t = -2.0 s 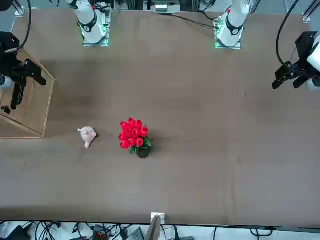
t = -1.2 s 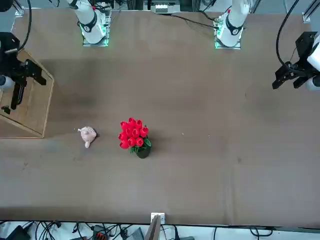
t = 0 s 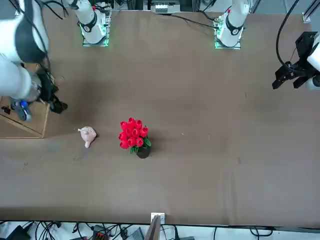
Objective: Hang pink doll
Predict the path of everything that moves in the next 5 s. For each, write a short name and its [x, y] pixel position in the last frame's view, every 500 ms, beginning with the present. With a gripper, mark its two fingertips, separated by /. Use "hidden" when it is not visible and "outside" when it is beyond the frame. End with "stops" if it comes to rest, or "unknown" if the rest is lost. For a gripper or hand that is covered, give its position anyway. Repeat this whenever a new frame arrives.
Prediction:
pink doll: [88, 136] [88, 136] [88, 136] hidden hidden hidden hidden [87, 134] [58, 130] [38, 125] [33, 121]
left gripper: [66, 106]/[59, 112] [81, 127]/[74, 133] [92, 133]/[84, 139] [95, 134]/[86, 139] [95, 134]/[86, 139] [96, 133]/[87, 137] [97, 133]/[89, 137] [95, 130]/[87, 134] [65, 125]/[58, 130] [41, 118]/[37, 124] [35, 116]/[32, 121]

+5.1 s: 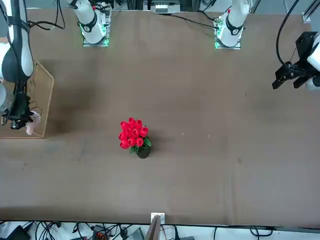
left gripper: [34, 115]/[30, 121] [35, 113]/[31, 118] [34, 112]/[31, 117] [32, 112]/[29, 117] [33, 113]/[30, 119] [34, 113]/[31, 119] [31, 113]/[29, 118] [33, 114]/[28, 118] [34, 115]/[27, 119] [36, 116]/[26, 119] [49, 107]/[43, 110]

